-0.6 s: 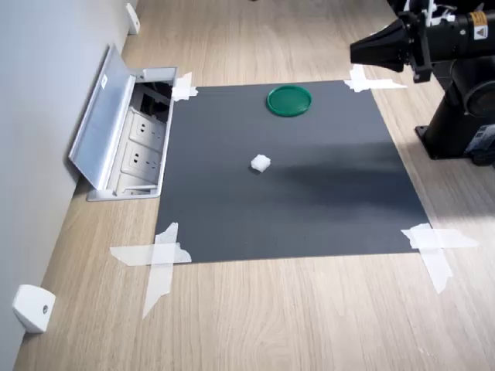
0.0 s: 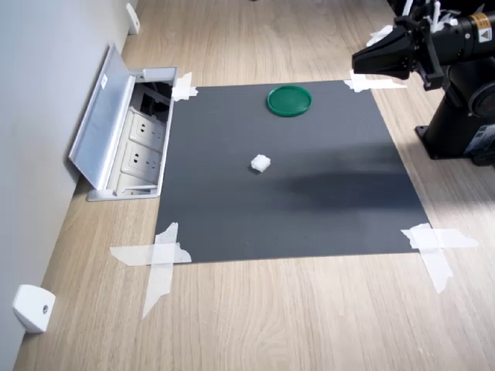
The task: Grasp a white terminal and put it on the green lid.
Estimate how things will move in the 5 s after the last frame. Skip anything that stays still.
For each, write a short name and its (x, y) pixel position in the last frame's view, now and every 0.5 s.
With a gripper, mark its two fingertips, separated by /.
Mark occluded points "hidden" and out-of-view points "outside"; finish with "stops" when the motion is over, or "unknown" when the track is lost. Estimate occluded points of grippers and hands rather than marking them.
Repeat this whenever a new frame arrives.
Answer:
gripper: (356, 66)/(356, 66) (356, 66)/(356, 66) (359, 53)/(359, 53) (342, 54)/(342, 54) (315, 85)/(315, 85) (297, 102)/(294, 98) (287, 139)/(274, 114) (270, 160)/(258, 131) (269, 172)/(256, 143) (270, 176)/(257, 148) (264, 170)/(257, 156)

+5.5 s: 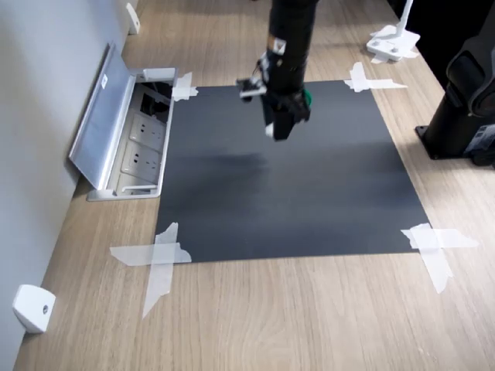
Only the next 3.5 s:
white terminal block: (275, 130) (291, 92) (291, 98) stops
gripper: (281, 134)/(274, 121) (295, 95)/(291, 83) (293, 104)/(288, 93) (299, 106)/(290, 86) (284, 91)/(277, 74) (278, 16)/(278, 16) (351, 6)/(351, 6) (355, 61)/(355, 61)

